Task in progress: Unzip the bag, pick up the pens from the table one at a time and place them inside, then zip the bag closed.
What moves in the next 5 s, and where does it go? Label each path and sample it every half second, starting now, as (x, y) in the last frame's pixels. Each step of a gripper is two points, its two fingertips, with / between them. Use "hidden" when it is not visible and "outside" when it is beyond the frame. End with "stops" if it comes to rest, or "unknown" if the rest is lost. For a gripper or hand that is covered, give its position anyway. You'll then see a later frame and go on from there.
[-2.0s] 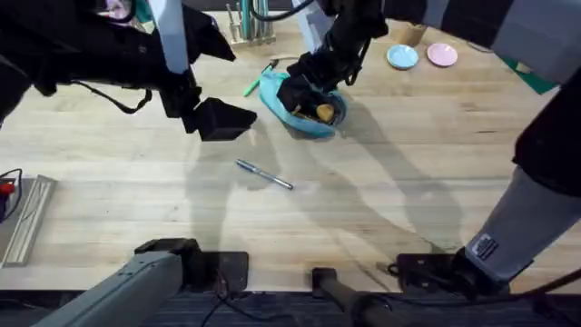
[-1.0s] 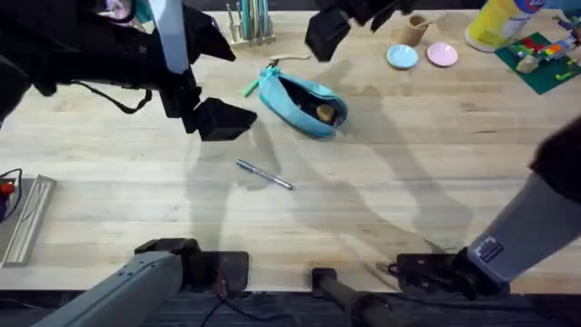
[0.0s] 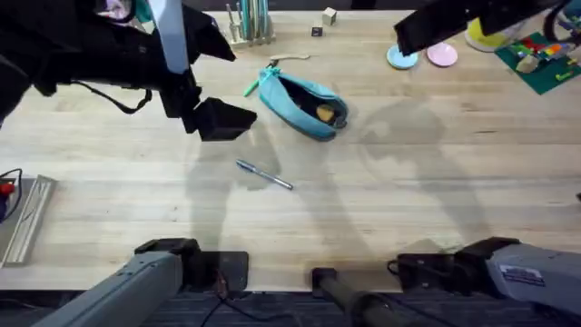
robot's left gripper: (236, 60)/(255, 110) (233, 56)/(256, 104) (200, 49)/(244, 70) (191, 38)/(234, 57) (208, 32)/(244, 46) (231, 39)/(263, 53) (235, 54)/(265, 67) (238, 57)/(268, 70) (242, 65)/(271, 75) (240, 70)/(271, 74) (244, 71)/(278, 71)
robot's right gripper: (406, 41)/(464, 15) (393, 50)/(445, 25) (392, 50)/(444, 26) (388, 49)/(439, 26) stops

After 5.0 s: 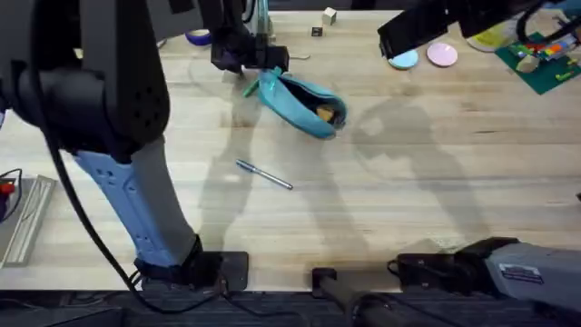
green pen: (261, 78) (261, 78) (257, 78) (254, 78) (251, 66) (259, 46) (262, 23) (257, 0) (289, 9) (312, 5) (346, 47)
robot's left gripper: (244, 71)/(278, 71) (244, 74)/(277, 74) (251, 75)/(262, 75) (257, 74)/(257, 74) (254, 61)/(254, 61) (259, 40)/(259, 40) outside outside outside outside (342, 48)/(342, 48)
robot's right gripper: (386, 45)/(438, 22) (386, 45)/(437, 22) (386, 44)/(437, 21) (386, 44)/(437, 21) (386, 44)/(437, 21) (386, 45)/(437, 21) (387, 46)/(437, 19) (411, 57)/(466, 23) (443, 93)/(502, 54) (478, 82)/(551, 31) (457, 105)/(524, 59)

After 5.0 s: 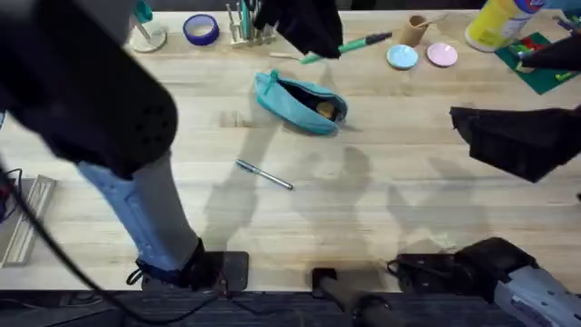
green pen: (346, 47) (339, 66) (333, 84) (324, 96) (313, 96) (303, 98) (294, 104) stops
robot's left gripper: (342, 48)/(342, 48) (344, 68)/(344, 68) (338, 87)/(338, 87) (321, 98)/(321, 98) (313, 95)/(313, 95) (300, 99)/(300, 99) (301, 93)/(301, 106) (302, 88)/(303, 113) (289, 60)/(291, 92) (255, 33)/(262, 70) (202, 51)/(218, 95)
robot's right gripper: (457, 105)/(524, 59) (461, 102)/(531, 56) (462, 102)/(533, 56) (462, 102)/(533, 56) (459, 100)/(528, 55) (450, 95)/(517, 50) (450, 95)/(517, 49) (450, 95)/(517, 49) (450, 95)/(517, 48) (450, 96)/(517, 48) (436, 96)/(496, 52)

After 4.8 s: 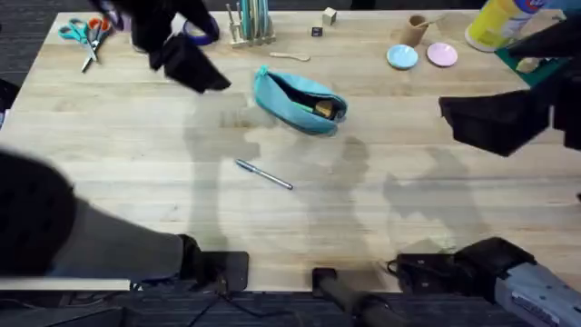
silver pen: (264, 174) (264, 174) (264, 174) (264, 174) (264, 174) (264, 174) (264, 174) (264, 174) (264, 174) (270, 173) (277, 172)
robot's left gripper: (220, 38)/(231, 79) (197, 69)/(218, 121) (198, 73)/(219, 126) stops
robot's right gripper: (445, 95)/(509, 50) (431, 92)/(490, 50) (430, 92)/(489, 49) (372, 119)/(406, 79) (313, 163)/(337, 125) (290, 197)/(313, 158) (278, 194)/(300, 155) (276, 196)/(296, 159) (270, 211)/(288, 174) (278, 188)/(279, 188) (285, 186)/(285, 186)

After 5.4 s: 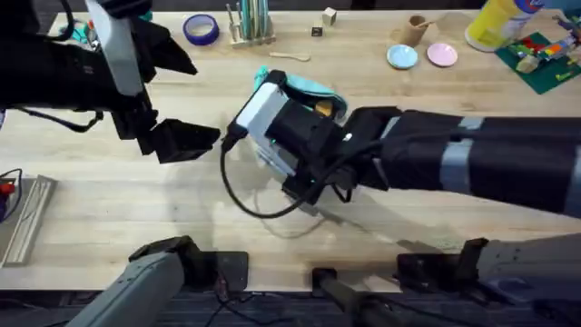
silver pen: (281, 171) (298, 114) (302, 96) (308, 99) (304, 98) (302, 90) (302, 91) (302, 94) (306, 102) (309, 107) (310, 107)
robot's right gripper: (294, 182)/(294, 182) (312, 131)/(313, 131) (326, 112)/(326, 111) (331, 112)/(331, 111) (327, 111)/(327, 111) (324, 98)/(324, 97) (324, 98)/(324, 98) (325, 111)/(325, 111) (319, 123)/(330, 82) (316, 114)/(335, 73) (335, 112)/(371, 81)

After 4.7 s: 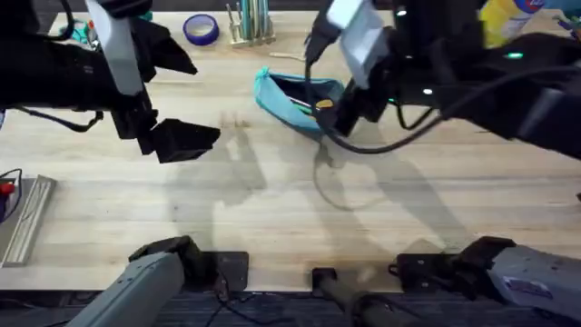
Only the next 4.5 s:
robot's left gripper: (198, 74)/(219, 127) (194, 59)/(217, 114) (198, 36)/(221, 87) (188, 44)/(208, 85) (198, 51)/(215, 87) (210, 56)/(224, 90) (218, 59)/(230, 92) stops
robot's right gripper: (321, 107)/(347, 66) (343, 116)/(385, 96) (344, 110)/(389, 103) (340, 99)/(385, 92) (340, 96)/(385, 92) (338, 90)/(383, 88) (330, 70)/(375, 76) (284, 42)/(335, 43) (247, 50)/(296, 47) (243, 55)/(289, 51)

